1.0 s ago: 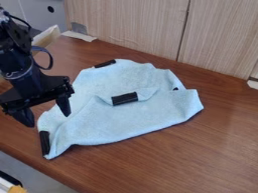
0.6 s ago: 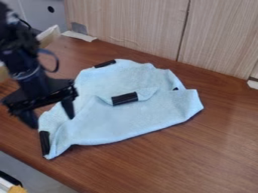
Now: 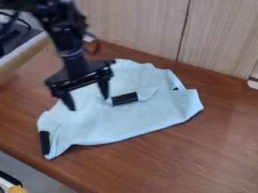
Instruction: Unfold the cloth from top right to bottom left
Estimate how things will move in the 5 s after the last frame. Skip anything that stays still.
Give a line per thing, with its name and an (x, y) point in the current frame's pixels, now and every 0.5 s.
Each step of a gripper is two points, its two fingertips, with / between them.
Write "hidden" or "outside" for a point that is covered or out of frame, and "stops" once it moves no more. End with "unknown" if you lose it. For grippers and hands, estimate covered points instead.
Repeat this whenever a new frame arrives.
light blue cloth: (116, 105) (116, 105) (116, 105) (119, 107) (122, 109) (123, 110) (124, 110) (130, 119) (127, 131) (123, 134) (123, 134)
black robot gripper: (73, 110)/(106, 99) (96, 106)/(124, 96) (109, 107)/(131, 99) (114, 106)/(129, 101) (119, 105)/(127, 103) (124, 106)/(129, 105) (128, 118)/(135, 118) (118, 158)/(126, 160) (109, 190)/(120, 191) (101, 191)/(124, 191) (93, 191)/(136, 191)

